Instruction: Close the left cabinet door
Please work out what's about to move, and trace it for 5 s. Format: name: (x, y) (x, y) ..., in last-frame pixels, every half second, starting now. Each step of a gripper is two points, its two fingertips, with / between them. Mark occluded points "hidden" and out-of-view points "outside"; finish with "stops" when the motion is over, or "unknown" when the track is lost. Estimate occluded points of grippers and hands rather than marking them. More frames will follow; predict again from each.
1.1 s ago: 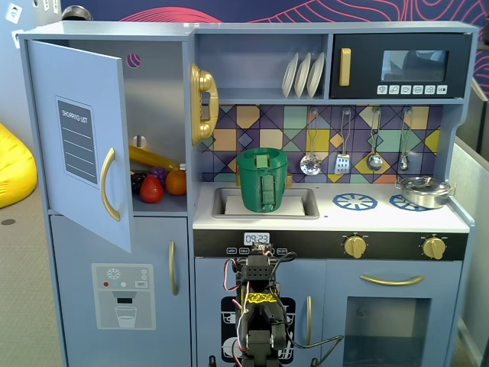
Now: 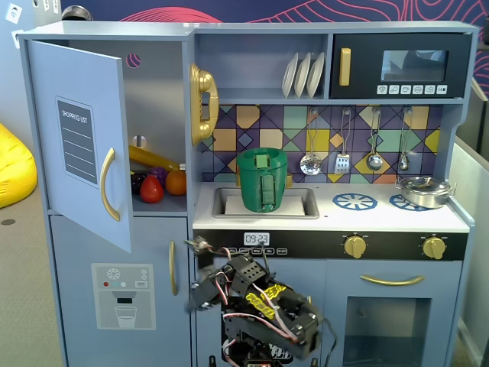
blue cabinet door with shopping list: (81, 140) (81, 140) (81, 140) (86, 138) (96, 135) (104, 131) (111, 126) stops
gripper: (211, 320)/(210, 320) (124, 279)/(124, 279) (97, 253)/(97, 253) (95, 241)/(95, 241) (115, 231)/(114, 231) (140, 217)/(140, 217) (159, 207)/(159, 207) (166, 206)/(166, 206) (183, 238)/(183, 238) (235, 285)/(234, 285) (264, 337)/(264, 337)

